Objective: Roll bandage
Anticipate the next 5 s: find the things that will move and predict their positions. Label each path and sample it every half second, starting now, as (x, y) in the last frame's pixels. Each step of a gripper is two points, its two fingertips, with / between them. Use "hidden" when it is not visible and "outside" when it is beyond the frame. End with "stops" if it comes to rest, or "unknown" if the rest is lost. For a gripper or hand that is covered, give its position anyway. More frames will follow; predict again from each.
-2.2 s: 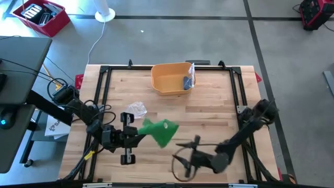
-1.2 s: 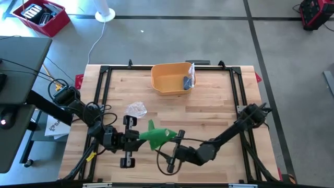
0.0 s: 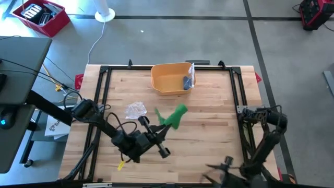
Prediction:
green bandage: (173, 118) (180, 123) (177, 124) (177, 123) (174, 132) (172, 138) (171, 136) (170, 142) (166, 141) (157, 139) (148, 137)
robot's left gripper: (171, 123)/(171, 124) (172, 124)/(172, 124) (173, 128)/(173, 128) (174, 129)/(174, 129) (164, 131)/(164, 131) (162, 140)/(162, 141) (162, 141)/(162, 142) (159, 144)/(159, 145) (158, 146)/(158, 147) (151, 149)/(151, 149) (134, 144)/(134, 144)
robot's right gripper: (203, 174)/(205, 166) (178, 150)/(181, 140) (170, 145)/(173, 134) (166, 141)/(169, 133) (177, 151)/(179, 143) (173, 145)/(172, 137) (160, 147)/(155, 138) (157, 157)/(149, 153) (154, 155)/(147, 152) (150, 153)/(150, 153) (160, 147)/(160, 147)

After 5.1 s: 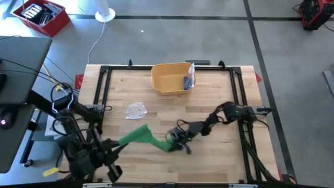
green bandage: (145, 137) (162, 146) (159, 147) (161, 138) (164, 133) (165, 131) (165, 131) (167, 131) (168, 131) (169, 132) (170, 133)
robot's left gripper: (127, 143)/(127, 144) (146, 152)/(146, 152) (147, 152)/(147, 153) (152, 144)/(152, 144) (160, 132)/(160, 133) (162, 130)/(162, 131) (152, 134)/(152, 134) (156, 138)/(156, 138) (162, 121)/(163, 121) (164, 116)/(164, 116) (163, 116)/(163, 116)
robot's right gripper: (168, 152)/(168, 152) (177, 163)/(177, 163) (177, 147)/(175, 144) (187, 139)/(186, 133) (176, 155)/(178, 148) (164, 147)/(167, 142) (171, 144)/(171, 144) (177, 154)/(177, 154) (182, 155)/(182, 155) (183, 170)/(183, 170) (184, 156)/(184, 156)

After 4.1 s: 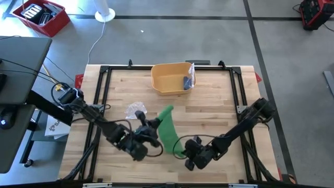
green bandage: (169, 131) (169, 132) (170, 133) (171, 135) (175, 145) (175, 148) (176, 148) (176, 149) (176, 149) (176, 149) (178, 147)
robot's left gripper: (162, 118)/(162, 118) (164, 116)/(164, 116) (163, 116)/(163, 116) (166, 120)/(166, 120) (169, 141)/(169, 141) (168, 148)/(168, 148) (168, 147)/(168, 148) (167, 148)/(167, 149) (167, 150)/(167, 150) (171, 145)/(170, 150) (174, 142)/(174, 143)
robot's right gripper: (182, 153)/(182, 153) (182, 170)/(182, 170) (184, 156)/(184, 156) (191, 146)/(192, 140) (190, 147)/(192, 139) (182, 152)/(182, 143) (187, 154)/(187, 145) (182, 151)/(182, 143) (181, 152)/(180, 145) (181, 148)/(181, 146) (185, 148)/(185, 148)

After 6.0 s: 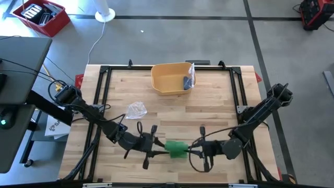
green bandage: (176, 149) (177, 150) (174, 153) (175, 153) (175, 149) (173, 142) (171, 132) (172, 133) (176, 135) (176, 134) (179, 136)
robot's left gripper: (170, 150)/(169, 154) (171, 151)/(171, 152) (165, 159)/(165, 160) (167, 157)/(166, 159) (170, 147)/(170, 147) (168, 125)/(168, 125) (168, 119)/(168, 119) (165, 109)/(165, 110) (156, 97)/(156, 97) (150, 91)/(150, 91) (151, 89)/(151, 90)
robot's right gripper: (183, 149)/(183, 148) (184, 152)/(184, 151) (184, 157)/(183, 152) (181, 157)/(181, 157) (183, 152)/(183, 151) (186, 161)/(185, 154) (177, 154)/(176, 149) (187, 173)/(187, 173) outside outside outside

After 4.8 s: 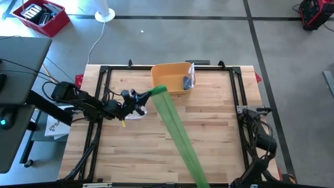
green bandage: (180, 136) (179, 137) (181, 138) (181, 140) (174, 137) (169, 133) (169, 133) (169, 133) (171, 144) (168, 138) (184, 116)
robot's left gripper: (151, 90)/(151, 90) (151, 88)/(151, 88) (153, 87)/(153, 87) (156, 98)/(156, 99) (158, 110)/(158, 110) (157, 117)/(158, 117) (157, 127)/(157, 127) (161, 121)/(161, 121) (161, 119)/(161, 119) (160, 132)/(160, 132) (167, 141)/(167, 141)
robot's right gripper: outside outside outside outside (187, 170)/(187, 170) (186, 162)/(185, 155) (194, 156)/(195, 148) (179, 156)/(178, 150) (184, 175)/(184, 175) (186, 141)/(186, 141) (194, 88)/(194, 88)

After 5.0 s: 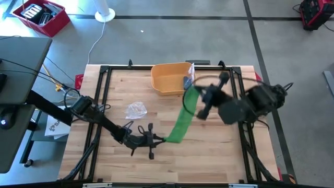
green bandage: (184, 116) (184, 120) (183, 135) (190, 144) (195, 134) (193, 136) (182, 152) (172, 167) (175, 150) (169, 133) (168, 132)
robot's left gripper: (167, 141)/(167, 141) (171, 147)/(171, 147) (167, 118)/(167, 119) (173, 116)/(173, 116) (178, 136)/(178, 136) (173, 165)/(173, 166) (166, 170)/(165, 170) (165, 162)/(165, 162) (179, 134)/(179, 135) (172, 116)/(172, 117) (167, 114)/(167, 115)
robot's right gripper: (194, 88)/(194, 88) (188, 89)/(188, 89) outside outside (219, 125)/(219, 125) (216, 82)/(216, 82) (195, 130)/(196, 129) (201, 147)/(200, 141) (192, 172)/(191, 166) (177, 165)/(176, 160) (170, 155)/(169, 152)

